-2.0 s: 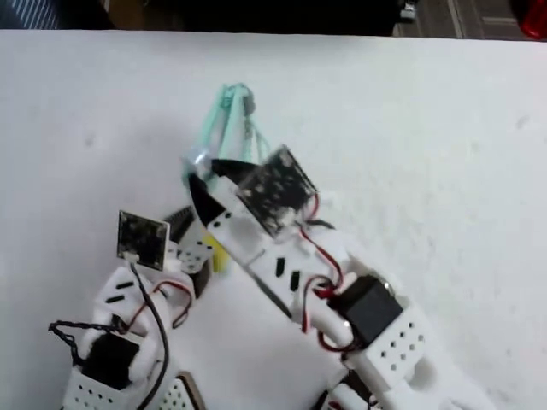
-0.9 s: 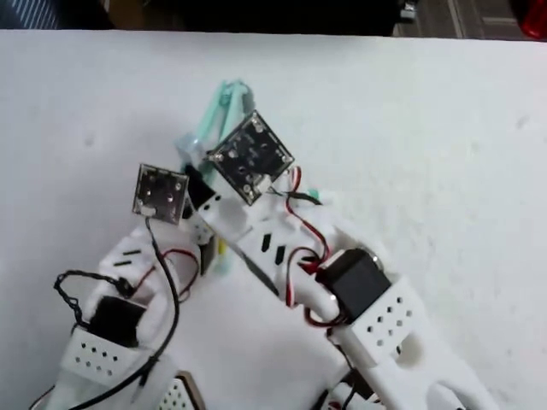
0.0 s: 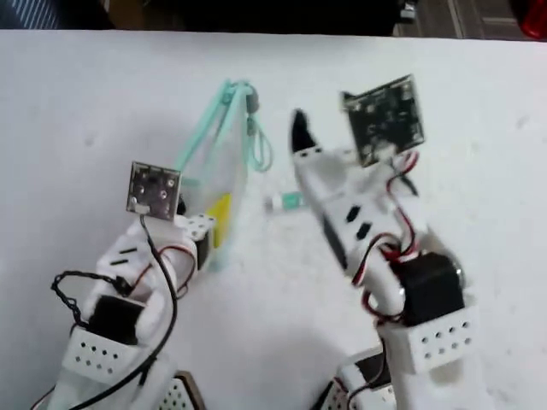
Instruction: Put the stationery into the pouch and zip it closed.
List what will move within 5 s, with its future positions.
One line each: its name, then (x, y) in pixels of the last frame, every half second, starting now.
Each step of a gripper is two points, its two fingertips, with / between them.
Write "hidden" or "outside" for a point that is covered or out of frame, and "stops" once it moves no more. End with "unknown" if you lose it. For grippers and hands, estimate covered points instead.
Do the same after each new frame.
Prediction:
translucent pouch with teal zipper: (215, 173) (205, 171) (200, 169) (199, 169) (199, 169) (205, 170) (209, 171) (209, 171) (209, 171) (213, 172) (218, 173)
green and white glue stick: (298, 201) (298, 201) (298, 201) (298, 201) (299, 200) (305, 194) hidden hidden hidden hidden (344, 163)
left gripper: (180, 189)/(230, 193) (168, 191)/(218, 189) (163, 192)/(213, 188) (162, 192)/(213, 188) (162, 192)/(213, 188) (170, 193)/(220, 190) (174, 194)/(225, 192) (174, 194)/(225, 192) (174, 194)/(225, 192) (181, 195)/(229, 196) (188, 196)/(234, 199)
right gripper: (298, 108)/(345, 94) (307, 156)/(339, 148) (301, 195)/(314, 175) (291, 211)/(292, 181) (289, 211)/(289, 187) (295, 204)/(296, 185) (303, 195)/(309, 178) (308, 184)/(321, 173) (314, 174)/(334, 167) (324, 168)/(345, 162) (335, 161)/(356, 156)

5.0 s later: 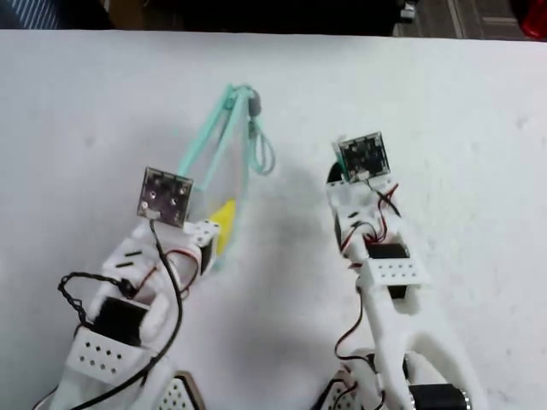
translucent pouch with teal zipper: (218, 173) (227, 174) (237, 175) (249, 179) (269, 193) (275, 192) (258, 183) (243, 176) (238, 174) stops
green and white glue stick: (344, 163) (307, 150) (270, 137) (247, 125) (279, 115) (302, 132) (258, 135) (230, 142) hidden hidden hidden
left gripper: (188, 196)/(234, 199) (197, 197)/(242, 207) (206, 199)/(249, 215) (213, 200)/(257, 220) (215, 199)/(262, 216) (215, 199)/(261, 215) (211, 198)/(255, 216) (205, 198)/(245, 213) (200, 196)/(241, 206) stops
right gripper: (335, 161)/(356, 156) (292, 147)/(315, 136) (250, 132)/(274, 116) (223, 118)/(250, 100) (259, 108)/(290, 102) (284, 124)/(314, 122) (239, 127)/(267, 122) (212, 135)/(240, 128) (231, 130)/(268, 115) (245, 125)/(287, 105) (243, 128)/(285, 108)

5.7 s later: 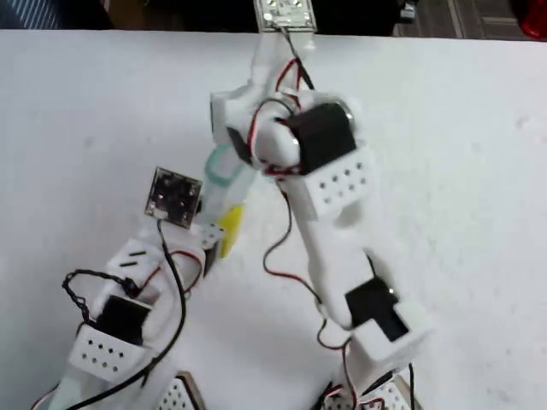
translucent pouch with teal zipper: (237, 173) (256, 160) (276, 146) (308, 186) (322, 209) (318, 206) (310, 204) (302, 205) (297, 213) (292, 226) (288, 240)
left gripper: (200, 196)/(243, 204) (201, 200)/(245, 210) (201, 203)/(246, 216) (174, 196)/(221, 199) (196, 199)/(243, 207) (200, 206)/(247, 220) (203, 209)/(247, 235) (208, 212)/(248, 252) (210, 217)/(252, 266) (211, 225)/(258, 278) (211, 232)/(264, 291)
right gripper: (242, 132)/(283, 114) (255, 132)/(285, 117) (269, 132)/(287, 121) (297, 193)/(307, 175) (302, 223)/(306, 203) (298, 215)/(299, 193) (289, 213)/(290, 191) (280, 214)/(281, 192) (275, 226)/(275, 205) (273, 245)/(271, 225) (271, 264)/(267, 246)

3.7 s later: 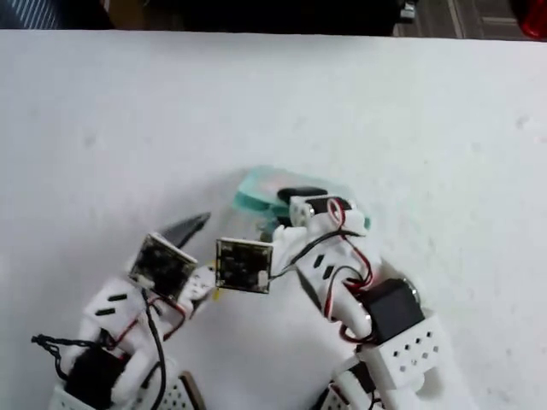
translucent pouch with teal zipper: (299, 205) (295, 218) (291, 232) (286, 245) (275, 242) (266, 241) (257, 226) (249, 206) (241, 187) (234, 171) (234, 171)
left gripper: (210, 213)/(249, 259) (211, 220)/(254, 271) (211, 227)/(260, 283) (211, 235)/(266, 296) (218, 227)/(265, 290) (235, 229)/(263, 274) (237, 230)/(250, 254) (225, 217)/(242, 232) (213, 203)/(235, 210) (203, 192)/(229, 193) (203, 192)/(230, 193)
right gripper: (276, 214)/(278, 193) (274, 233)/(274, 213) (272, 253)/(270, 233) (270, 272)/(266, 254) (257, 268)/(250, 250) (247, 261)/(240, 243) (251, 256)/(246, 235) (270, 252)/(274, 221) (289, 249)/(302, 207) (302, 246)/(321, 200) (292, 242)/(304, 216)

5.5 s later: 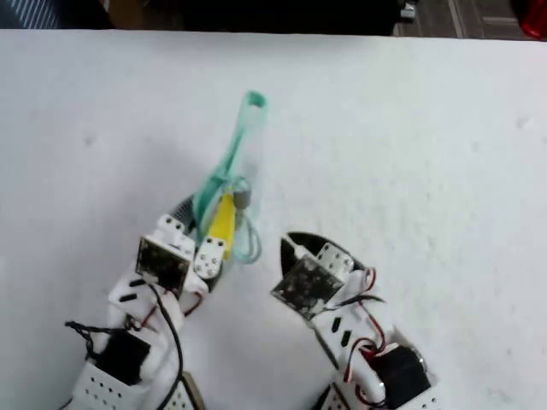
translucent pouch with teal zipper: (234, 171) (238, 173) (238, 173) (238, 173) (237, 173) (237, 173) (231, 178) (223, 183) (215, 189) (223, 194) (225, 193)
left gripper: (203, 192)/(230, 192) (207, 190)/(234, 192) (207, 190)/(235, 193) (207, 190)/(235, 194) (208, 190)/(235, 197) (208, 190)/(236, 202) (206, 195)/(237, 211) (199, 197)/(227, 207) (189, 197)/(211, 195) (195, 203)/(221, 204) (195, 200)/(212, 202)
right gripper: (282, 237)/(287, 232) (285, 234)/(290, 230) (285, 215)/(298, 206) (249, 200)/(270, 178) (232, 194)/(256, 167) (228, 193)/(250, 166) (227, 191)/(243, 169) (215, 177)/(228, 160) (197, 155)/(207, 143) (210, 122)/(219, 112) (215, 112)/(223, 103)

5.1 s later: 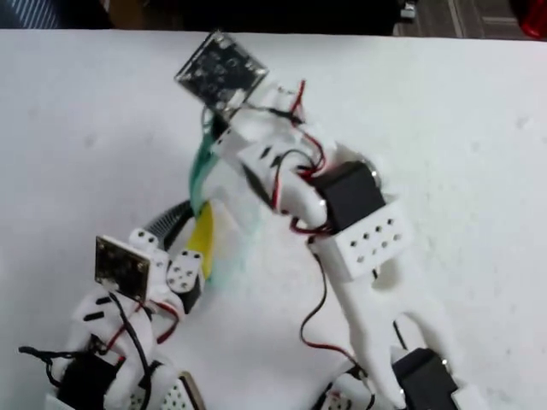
translucent pouch with teal zipper: (225, 193) (232, 185) (236, 182) (236, 182) (237, 182) (241, 183) (244, 180) (242, 180) (239, 179) (237, 178) (240, 173)
right gripper: (215, 112)/(223, 102) (268, 82)/(275, 75) (291, 69)/(299, 64) (292, 68)/(301, 63) (293, 68)/(302, 63) (323, 78)/(331, 70) (323, 83)/(335, 78) (285, 103)/(321, 95) (246, 123)/(307, 112) (209, 133)/(279, 114) (206, 128)/(263, 108)

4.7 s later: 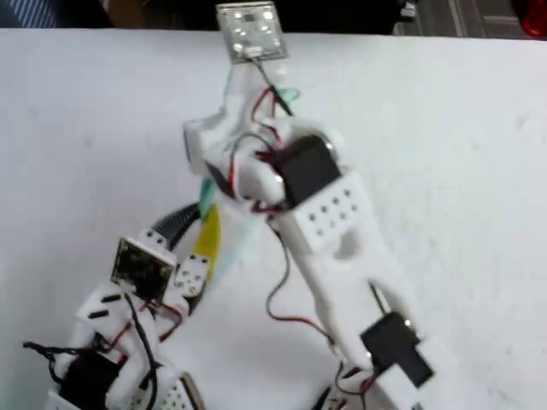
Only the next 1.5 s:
translucent pouch with teal zipper: (237, 177) (242, 171) (247, 164) (250, 161)
left gripper: (204, 202)/(215, 204) (191, 205)/(215, 210) (179, 207)/(216, 217) (171, 208)/(216, 220)
right gripper: (195, 134)/(263, 111) (214, 124)/(263, 107) (233, 114)/(263, 102) (244, 108)/(263, 100)

